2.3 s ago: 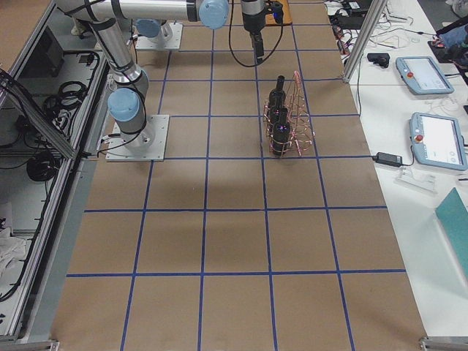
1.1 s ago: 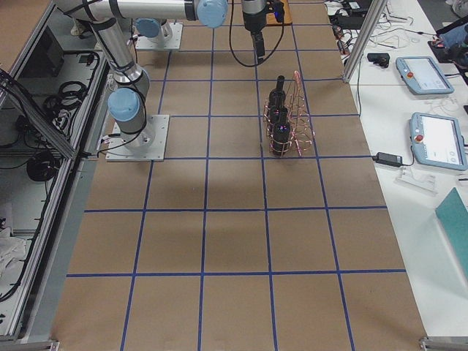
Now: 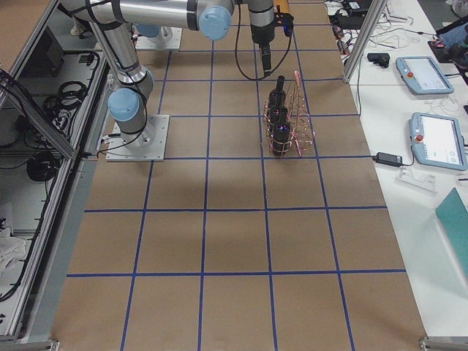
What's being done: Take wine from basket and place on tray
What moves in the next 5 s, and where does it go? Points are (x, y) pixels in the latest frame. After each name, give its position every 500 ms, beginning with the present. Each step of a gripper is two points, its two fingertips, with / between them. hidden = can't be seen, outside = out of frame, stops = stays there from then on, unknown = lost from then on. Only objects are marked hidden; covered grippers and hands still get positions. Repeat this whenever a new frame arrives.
robot's right gripper: (265, 60)/(267, 75) (275, 76)/(280, 91) (277, 86)/(282, 102) (276, 91)/(281, 105) (273, 94)/(279, 107) (271, 97)/(277, 108) (271, 99)/(274, 107) (272, 100)/(275, 106) (272, 96)/(278, 109) (273, 100)/(278, 108) (275, 99)/(279, 107)

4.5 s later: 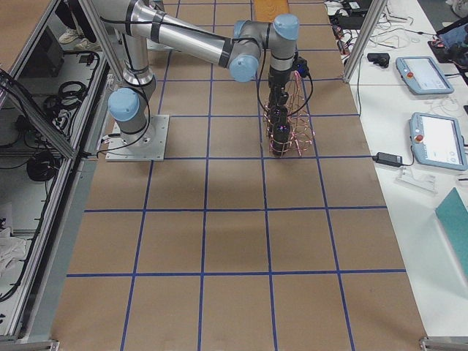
dark wine bottle: (279, 117) (279, 117) (279, 117) (279, 116) (280, 112) (280, 109) (278, 103) (271, 93) (265, 81) (260, 70) (255, 61)
robot's right gripper: (273, 100)/(278, 108) (275, 99)/(279, 107) (276, 100)/(279, 107) (277, 100)/(280, 106) (277, 101)/(280, 106) (280, 98)/(282, 103) (280, 87)/(283, 92) (271, 72)/(273, 78) (263, 59)/(265, 65) (256, 41)/(257, 47) (250, 29)/(251, 34)

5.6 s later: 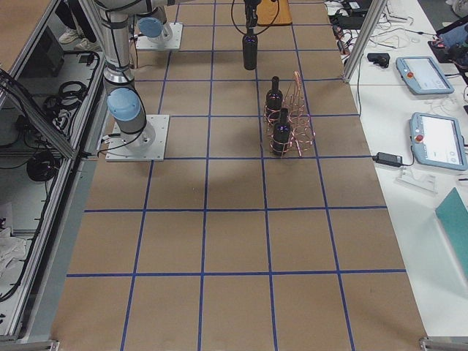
dark wine bottle: (250, 48) (251, 52) (251, 56) stops
robot's left gripper: outside outside outside outside outside outside outside outside (251, 11)/(252, 20) (254, 29)/(257, 38) (250, 34)/(253, 44)
robot's right gripper: (248, 29)/(250, 33) (251, 34)/(252, 38) (250, 37)/(251, 41) (250, 39)/(251, 43) (251, 39)/(252, 43) (250, 31)/(253, 40) (261, 27)/(263, 39) (275, 46)/(275, 58) (267, 50)/(269, 62) (264, 48)/(266, 61) (261, 43)/(262, 57)

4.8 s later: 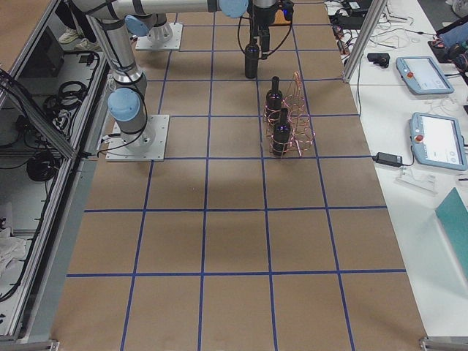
dark wine bottle: (252, 58) (252, 58) (252, 58) (252, 58) (252, 56) (253, 52) (255, 45) (261, 30) (268, 14) (272, 6) (273, 6)
robot's left gripper: (252, 33)/(255, 42) (250, 35)/(253, 45) (252, 36)/(254, 44) (253, 38)/(255, 44) (254, 38)/(256, 42) (255, 37)/(256, 41) (258, 25)/(260, 28) (264, 5)/(265, 7) outside outside outside

